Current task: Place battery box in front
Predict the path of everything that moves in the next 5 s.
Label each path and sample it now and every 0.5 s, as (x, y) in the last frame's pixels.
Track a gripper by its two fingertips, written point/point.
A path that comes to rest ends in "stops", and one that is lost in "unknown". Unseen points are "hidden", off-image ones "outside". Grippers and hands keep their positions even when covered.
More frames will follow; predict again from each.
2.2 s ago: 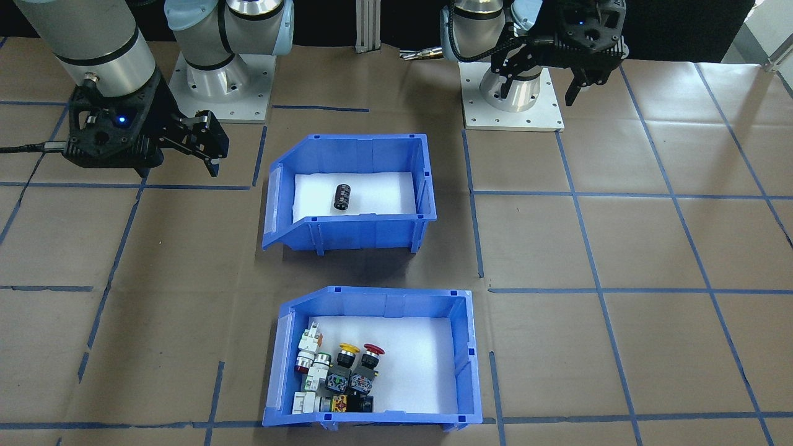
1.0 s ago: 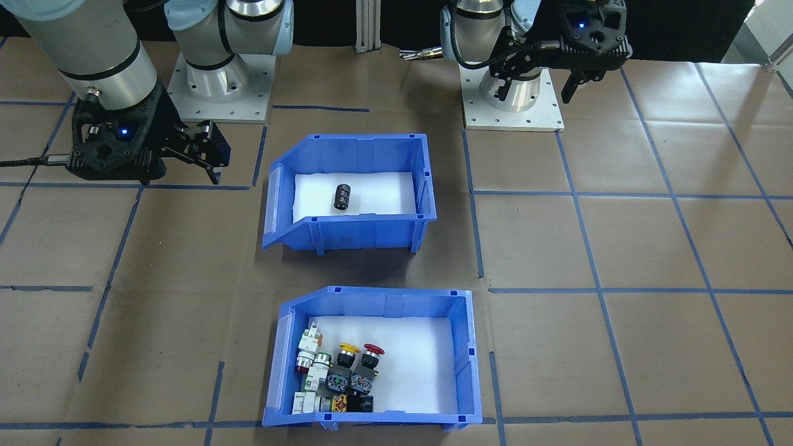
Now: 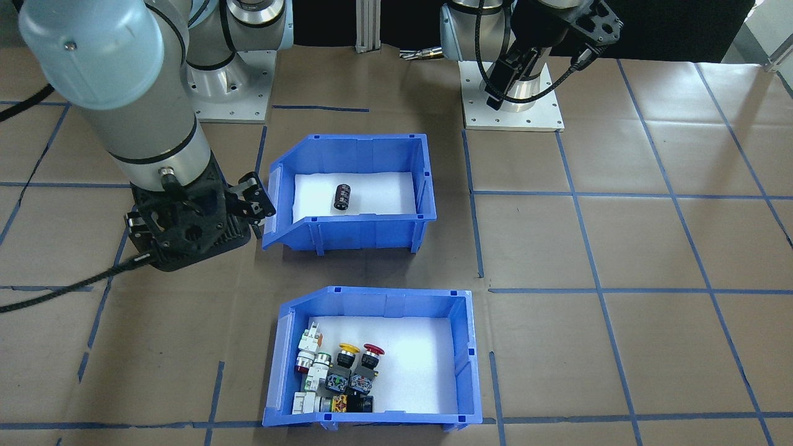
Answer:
blue bin with black batteries: (351, 195) (351, 195) (351, 195) (351, 195) (351, 195) (351, 195) (350, 193) (348, 191) (347, 189) (373, 215) (395, 245)
blue bin with push buttons: (373, 358) (373, 358) (373, 358) (373, 358) (373, 358) (373, 358) (349, 363) (317, 370) (284, 377) (165, 379) (57, 375)
robot's left gripper: (523, 75)/(495, 106) (488, 66)/(479, 104) (439, 73)/(436, 111) (406, 92)/(404, 128) (382, 109)/(379, 145) (374, 117)/(371, 153) (371, 135)/(370, 158) (364, 149)/(364, 149) (354, 147)/(354, 147) (368, 155)/(368, 155) (407, 196)/(407, 196)
robot's right gripper: (257, 234)/(189, 259) (325, 266)/(279, 317) (390, 256)/(373, 311) (392, 258)/(388, 312) (398, 279)/(396, 328) (399, 294)/(397, 325) (401, 310)/(401, 312) (396, 312)/(396, 312) (322, 315)/(322, 315) (199, 329)/(199, 329) (67, 314)/(67, 314)

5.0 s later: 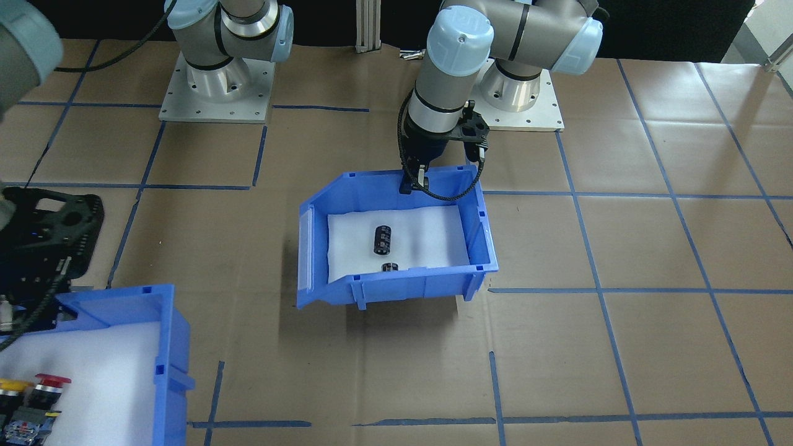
blue bin with black batteries: (396, 239) (385, 302) (377, 349) (373, 366) (370, 375) stops
blue bin with push buttons: (57, 380) (56, 326) (62, 285) (85, 267) (114, 244) (165, 218) (230, 206) (266, 206) (303, 206) (331, 206) (328, 209)
robot's left gripper: (404, 191)/(404, 191) (413, 260)/(413, 261) (385, 293)/(385, 307) (380, 299)/(381, 349) (410, 265)/(407, 316) (504, 197)/(473, 238) (538, 164)/(477, 170) (534, 147)/(474, 140) (539, 139)/(479, 132) (542, 138)/(483, 132) (551, 135)/(491, 131)
robot's right gripper: (78, 316)/(78, 316) (32, 267)/(32, 267) (90, 222)/(90, 222) (115, 210)/(115, 210) (137, 192)/(137, 192) (191, 170)/(191, 170) (256, 155)/(256, 155) (300, 149)/(300, 149) (338, 157)/(338, 157) (348, 162)/(348, 162) (344, 146)/(341, 173)

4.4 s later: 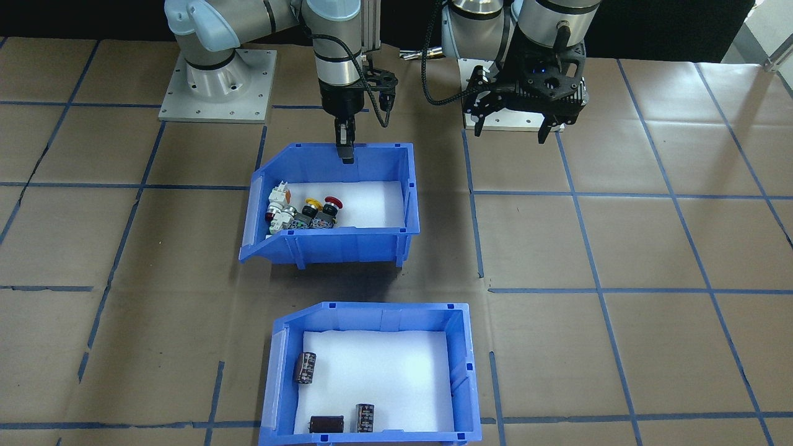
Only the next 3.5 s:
robot's right gripper: (349, 161)/(349, 161) (344, 146)/(342, 173) (342, 147)/(337, 175) (321, 139)/(307, 171) (260, 155)/(216, 185) (196, 166)/(129, 182) (197, 182)/(131, 177) (205, 185)/(139, 176)

